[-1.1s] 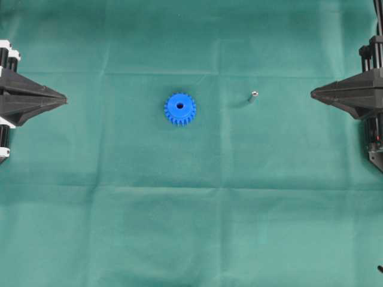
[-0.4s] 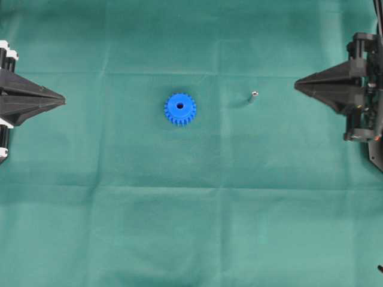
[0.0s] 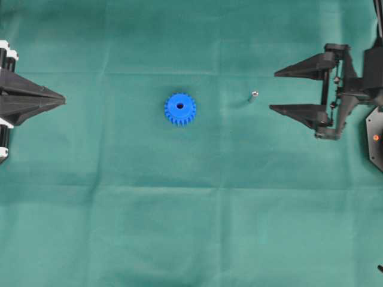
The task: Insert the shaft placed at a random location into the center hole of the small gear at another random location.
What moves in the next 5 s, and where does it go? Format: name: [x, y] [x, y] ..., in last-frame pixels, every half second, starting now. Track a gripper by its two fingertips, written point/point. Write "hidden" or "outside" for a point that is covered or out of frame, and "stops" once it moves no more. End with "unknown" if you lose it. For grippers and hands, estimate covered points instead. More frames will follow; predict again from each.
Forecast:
small metal shaft: [253, 97] [253, 97] [253, 97] [253, 97] [253, 94] [255, 89] [245, 87] [214, 91] [189, 97] [182, 98] [179, 98]
robot's left gripper: [45, 88]/[44, 92] [46, 84]/[46, 88] [50, 85]/[50, 89] stops
robot's right gripper: [268, 106]/[272, 71] [253, 108]/[259, 77] [249, 105]/[257, 77] [246, 99]/[251, 83] [248, 92]/[249, 88] [251, 84]/[252, 80] [244, 83]/[245, 79] [207, 88]/[208, 83] [176, 95]/[177, 90] [171, 96]/[172, 91] [170, 97]/[171, 92]

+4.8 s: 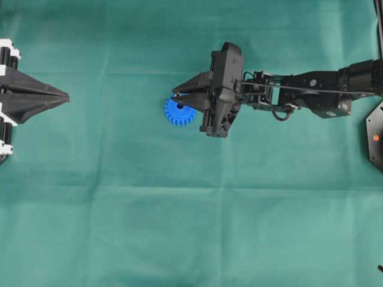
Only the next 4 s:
small metal shaft: [178, 99] [179, 97] [179, 97] [178, 97] [177, 97] [179, 101] [180, 104] stops
robot's right gripper: [170, 97]/[171, 92] [171, 96]/[172, 91] [170, 96]/[171, 91] [170, 100]/[170, 95] [168, 96]/[169, 90] [170, 99]/[170, 94] [171, 103]/[171, 98] [171, 105]/[172, 100] [169, 118]/[174, 86]

